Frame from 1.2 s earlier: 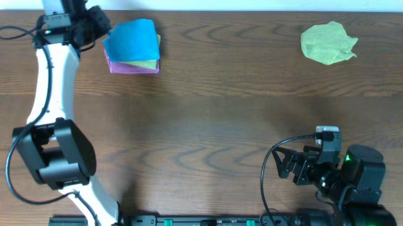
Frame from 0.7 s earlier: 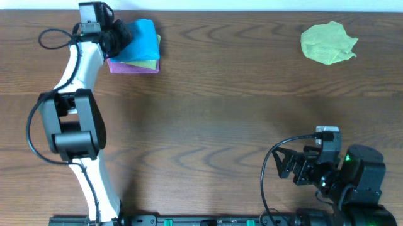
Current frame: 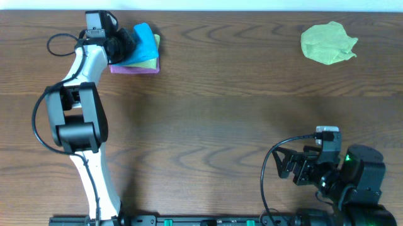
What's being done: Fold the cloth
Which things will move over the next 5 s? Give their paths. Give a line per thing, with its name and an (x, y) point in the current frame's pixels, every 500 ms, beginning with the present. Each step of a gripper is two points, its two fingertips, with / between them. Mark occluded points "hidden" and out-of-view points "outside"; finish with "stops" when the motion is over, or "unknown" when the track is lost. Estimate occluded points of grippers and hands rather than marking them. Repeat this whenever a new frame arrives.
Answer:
robot's left gripper: (134, 44)/(135, 43) (119, 31)/(120, 30) (98, 63)/(126, 54) (95, 75)/(125, 66) (90, 88)/(122, 82) (95, 113)/(127, 109) (102, 141)/(133, 138) (104, 155)/(134, 152) (106, 158)/(136, 157) (106, 162)/(137, 163) (105, 161)/(136, 162)

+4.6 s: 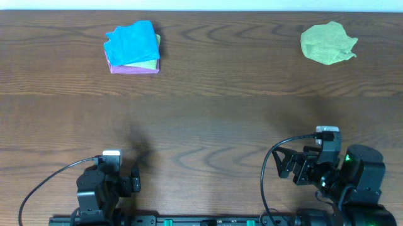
robot's right gripper: (273, 148)/(302, 148) (273, 148)/(302, 148) (273, 148)/(302, 148) (277, 146)/(308, 146) (276, 155)/(308, 149) (274, 159)/(306, 153) stops

